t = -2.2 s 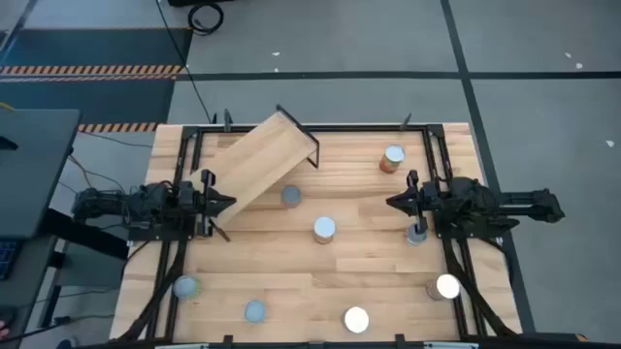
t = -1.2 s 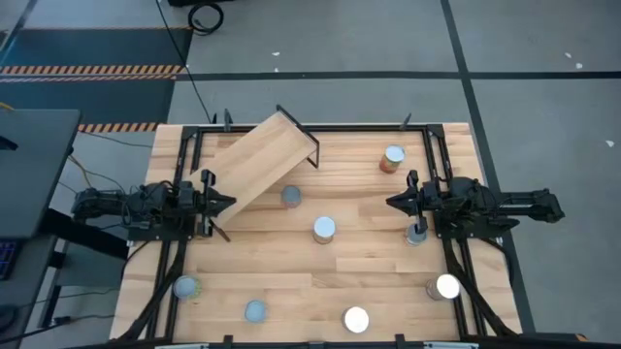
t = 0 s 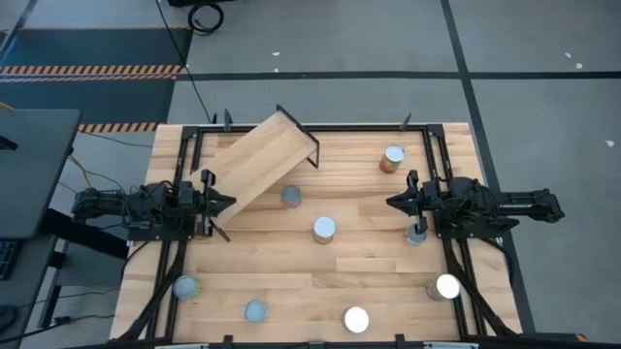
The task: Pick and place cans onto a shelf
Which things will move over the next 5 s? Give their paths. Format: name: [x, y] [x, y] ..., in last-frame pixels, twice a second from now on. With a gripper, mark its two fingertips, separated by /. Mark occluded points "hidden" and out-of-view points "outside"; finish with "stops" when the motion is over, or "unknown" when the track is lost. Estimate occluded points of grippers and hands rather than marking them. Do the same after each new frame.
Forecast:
tall orange-labeled can: [391, 159] [391, 159] [391, 159] [391, 159] [391, 159] [391, 159] [392, 164] [393, 175] [404, 186] [414, 194] [412, 196]
robot's right gripper: [386, 201]/[386, 199] [386, 201]/[386, 199] [386, 201]/[386, 199] [395, 167]/[395, 167] [384, 160]/[387, 158] [379, 160]/[395, 146] [383, 159]/[400, 147] [381, 163]/[399, 153] [390, 171]/[409, 166] [403, 184]/[424, 186] [400, 188]/[420, 186]

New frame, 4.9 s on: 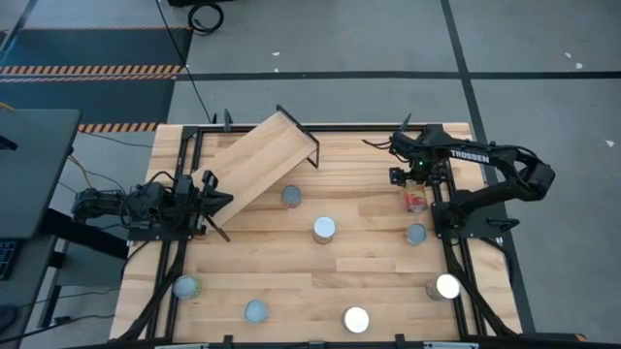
tall orange-labeled can: [414, 196] [405, 197] [382, 184] [351, 168] [295, 149] [287, 142] [291, 137] [288, 140] [288, 138] [286, 132] [281, 126]
robot's left gripper: [233, 197]/[233, 198] [233, 197]/[233, 198] [233, 188]/[233, 190] [221, 169]/[220, 170] [221, 179]/[220, 180] stops
robot's right gripper: [403, 187]/[424, 186] [390, 192]/[408, 187] [385, 187]/[400, 180] [330, 161]/[338, 148] [275, 147]/[284, 127] [273, 141]/[286, 121] [275, 131]/[290, 112] [295, 158]/[304, 144] [292, 149]/[298, 140] [295, 131]/[301, 122] [288, 124]/[294, 116]

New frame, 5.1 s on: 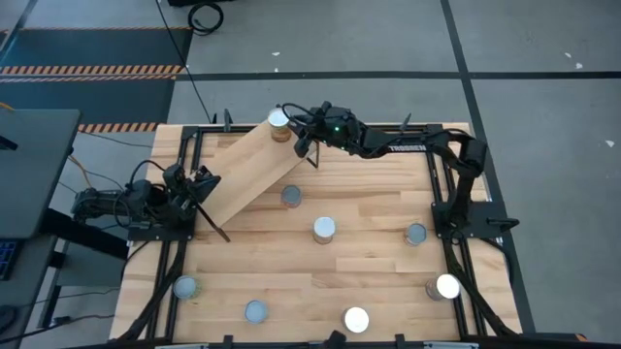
robot's left gripper: [220, 178]/[220, 179] [220, 177]/[220, 178] [220, 177]/[220, 178] [220, 177]/[219, 178] [220, 176]/[220, 177] [223, 184]/[223, 187] [210, 188]/[211, 195] stops
robot's right gripper: [288, 124]/[294, 116] [280, 140]/[286, 133] [283, 123]/[289, 116] [284, 127]/[289, 119] [312, 196]/[314, 184] [325, 237]/[327, 217] [321, 238]/[321, 213] [316, 242]/[316, 216] [323, 246]/[322, 221] [325, 244]/[321, 221] [321, 245]/[314, 225]

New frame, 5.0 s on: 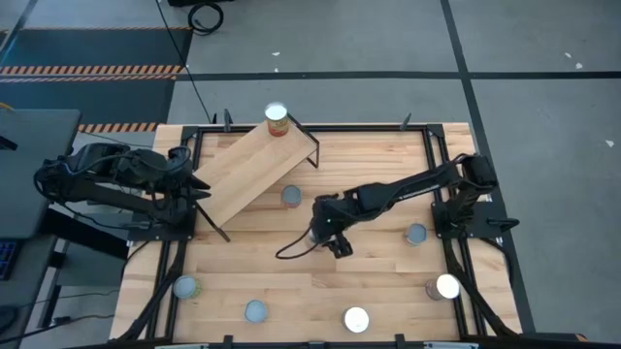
tall orange-labeled can: [320, 234] [312, 203] [304, 173] [296, 142] stops
robot's left gripper: [211, 188]/[212, 195] [217, 186]/[217, 192] [224, 173]/[225, 180] [233, 177]/[235, 184] [235, 177]/[237, 185] [235, 177]/[237, 185] [235, 177]/[237, 185] [238, 178]/[239, 185] [238, 183]/[240, 190] [230, 201]/[231, 207] [210, 215]/[211, 221]
robot's right gripper: [321, 245]/[314, 225] [304, 183]/[297, 162] [298, 151]/[292, 130] [302, 149]/[296, 130] [300, 148]/[293, 126] [297, 150]/[291, 128] [296, 149]/[289, 125] [292, 144]/[285, 118] [307, 179]/[301, 156] [292, 225]/[296, 202] [282, 220]/[296, 203]

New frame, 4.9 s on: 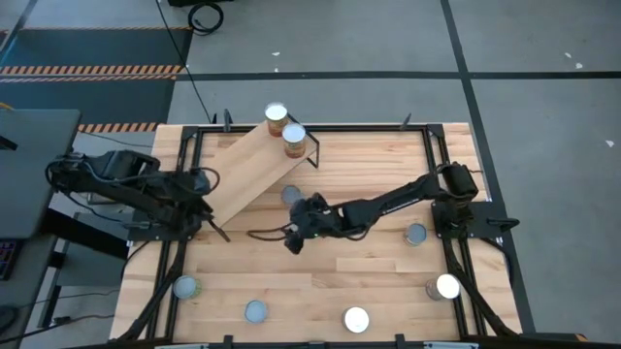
short pink-labeled can: [291, 197] [291, 197] [291, 197] [289, 199] [285, 204] [280, 208] [261, 185] [258, 169] [260, 165] stops
robot's left gripper: [212, 212]/[213, 219] [210, 214]/[211, 221] [212, 210]/[213, 216] [213, 207]/[214, 214] [213, 207]/[214, 214] [213, 207]/[214, 214] [216, 209]/[216, 215] [208, 200]/[206, 207] [206, 202]/[204, 209] stops
robot's right gripper: [280, 227]/[293, 209] [290, 205]/[304, 187] [285, 202]/[293, 180] [284, 203]/[291, 182] [283, 201]/[290, 184] [280, 219]/[283, 200] [246, 185]/[257, 167] [247, 170]/[261, 153] [246, 167]/[261, 148] [225, 202]/[234, 173] [292, 254]/[306, 229]

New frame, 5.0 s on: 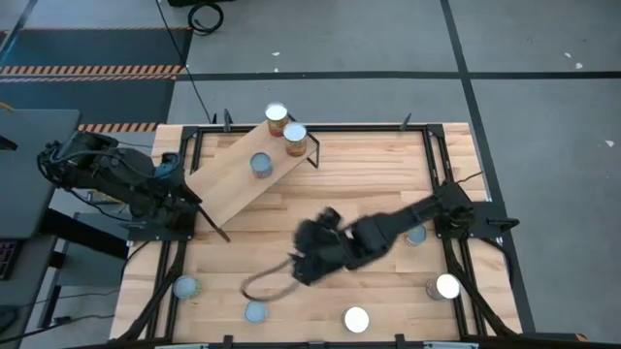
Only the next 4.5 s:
robot's left gripper: [203, 203]/[202, 211] [216, 194]/[216, 201] [230, 200]/[231, 207] [238, 203]/[239, 209] [238, 202]/[239, 209] [238, 201]/[239, 208] [238, 201]/[239, 208] [226, 209]/[226, 216] [219, 194]/[219, 201] [220, 189]/[220, 196]
robot's right gripper: [292, 254]/[306, 229] [368, 261]/[386, 241] [401, 239]/[425, 232] [403, 232]/[428, 230] [400, 236]/[423, 234] [399, 242]/[417, 239] [352, 224]/[367, 215] [299, 207]/[310, 190] [278, 192]/[288, 175] [272, 185]/[283, 168]

